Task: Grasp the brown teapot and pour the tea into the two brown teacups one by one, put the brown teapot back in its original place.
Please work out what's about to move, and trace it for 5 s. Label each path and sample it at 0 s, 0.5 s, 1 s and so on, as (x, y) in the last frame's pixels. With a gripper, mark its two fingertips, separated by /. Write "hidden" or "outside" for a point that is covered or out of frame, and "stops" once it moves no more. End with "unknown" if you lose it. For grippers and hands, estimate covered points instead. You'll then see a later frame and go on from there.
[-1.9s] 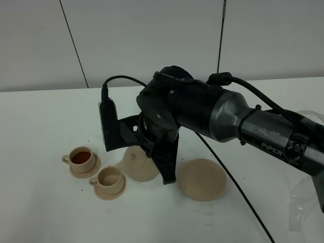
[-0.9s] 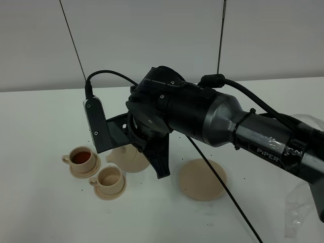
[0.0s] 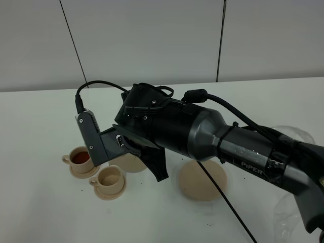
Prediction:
black robot gripper: (143, 147)/(141, 140) (140, 151)/(137, 145) (140, 150)/(137, 144) (141, 147)/(138, 141) (142, 144)/(139, 138) (142, 144)/(138, 138) (140, 144)/(136, 138) stops

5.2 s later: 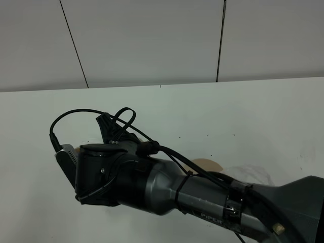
black robot gripper: (139, 144)/(134, 139) (139, 143)/(135, 138) (140, 143)/(135, 138) (140, 143)/(135, 138) (138, 144)/(133, 139) (138, 144)/(133, 139) (138, 143)/(133, 138) (136, 144)/(131, 139) (134, 146)/(128, 141) (133, 148)/(128, 143) (133, 149)/(128, 144)

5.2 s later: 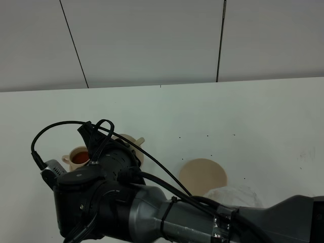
brown teapot: (124, 153) (124, 153) (124, 153) (123, 153) (121, 153) (120, 150) (124, 143) (126, 139) (106, 143) (100, 142) (116, 144)
black robot gripper: (133, 149)/(128, 144) (133, 149)/(128, 144) (133, 149)/(128, 144) (132, 148)/(127, 143) (131, 146)/(127, 141) (132, 142)/(128, 136) (138, 135)/(136, 128) (143, 133)/(141, 126) (125, 136)/(125, 127) (120, 135)/(120, 127) (134, 136)/(134, 128)

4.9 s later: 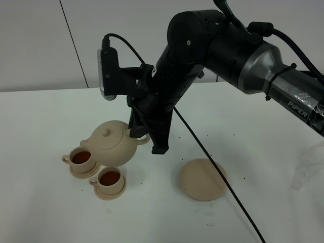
brown teapot: (113, 143) (135, 146) (161, 144) (176, 161) (189, 161) (196, 167) (200, 172) (200, 172) (200, 172) (202, 173) (203, 173)
black robot gripper: (131, 136)/(131, 128) (152, 139)/(152, 131) (179, 141)/(180, 132) (195, 161)/(196, 152) (206, 161)/(208, 152) (212, 166)/(213, 158) (217, 171)/(218, 163) (217, 171)/(218, 163) (217, 171)/(218, 163) (216, 173)/(218, 162) (216, 168)/(219, 155)

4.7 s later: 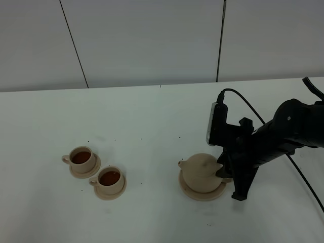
black robot gripper: (216, 174)/(218, 161) (217, 165)/(219, 151) (219, 137)/(224, 124) (234, 119)/(243, 107) (256, 91)/(268, 79) outside outside outside outside outside outside

